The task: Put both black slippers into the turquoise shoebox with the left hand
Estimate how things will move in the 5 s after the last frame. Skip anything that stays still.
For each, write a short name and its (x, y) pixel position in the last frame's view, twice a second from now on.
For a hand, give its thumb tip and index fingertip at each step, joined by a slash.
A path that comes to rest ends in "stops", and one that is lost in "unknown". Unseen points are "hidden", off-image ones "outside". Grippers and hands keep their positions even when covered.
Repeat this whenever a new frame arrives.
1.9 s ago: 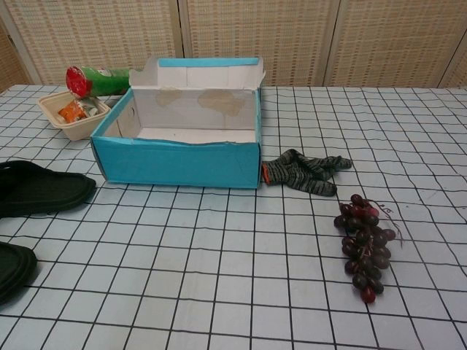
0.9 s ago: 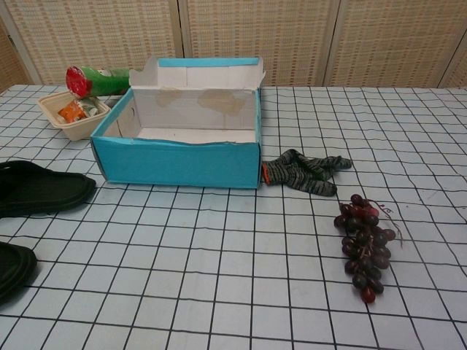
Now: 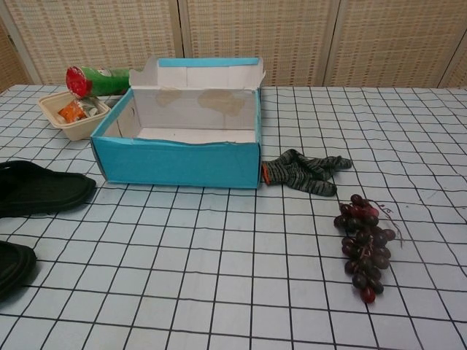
black slipper: (10, 269) (15, 263) (16, 201) (59, 127) (153, 64) (227, 56) (220, 84) (205, 112) (190, 124) (181, 132) (190, 134)
turquoise shoebox: (182, 128) (182, 128) (182, 128) (182, 128) (182, 128) (182, 128) (182, 128) (183, 129) (174, 127) (171, 127) (183, 129)
left robot hand: outside outside outside outside (113, 80)/(148, 37) (206, 66)/(226, 37) (206, 90)/(221, 66) (193, 122)/(207, 97) (182, 136)/(193, 112) (178, 144)/(190, 123) (182, 144)/(203, 113)

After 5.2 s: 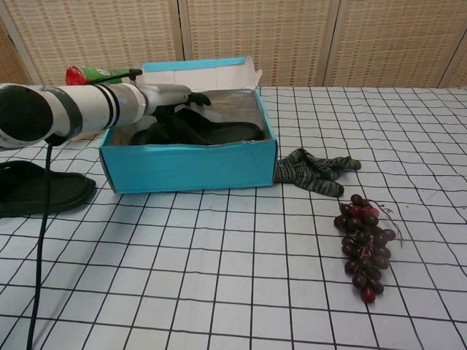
black slipper: (31, 190) (31, 190) (31, 190) (31, 190) (31, 190) (30, 189) (30, 187) (31, 180) (29, 149) (52, 105) (119, 68)
left robot hand: (185, 141)/(210, 104) (174, 100)/(197, 61) (36, 154)/(95, 102) (2, 183)/(48, 141) (0, 191)/(31, 152) (0, 194)/(21, 161) (0, 194)/(18, 164) (0, 186)/(14, 158) (0, 175)/(9, 147) outside (62, 84)/(85, 46)

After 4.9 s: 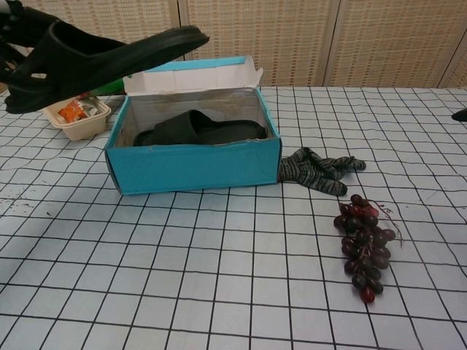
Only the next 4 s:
black slipper: (199, 133) (199, 133) (199, 133) (196, 133) (192, 133) (190, 133) (201, 134) (208, 130) (208, 130)
black slipper: (96, 67) (212, 70) (215, 106) (190, 128) (181, 143) (181, 148) (197, 141) (206, 136) (206, 136)
turquoise shoebox: (194, 130) (194, 130) (194, 130) (189, 130) (184, 132) (182, 133) (196, 131) (204, 127) (204, 127)
left robot hand: (35, 85)/(61, 45) (168, 78)/(181, 48) (184, 109)/(193, 83) (163, 132)/(174, 110) (154, 149)/(166, 128) (152, 157)/(163, 136) (165, 150)/(180, 128) (163, 121)/(195, 101) (94, 69)/(122, 28)

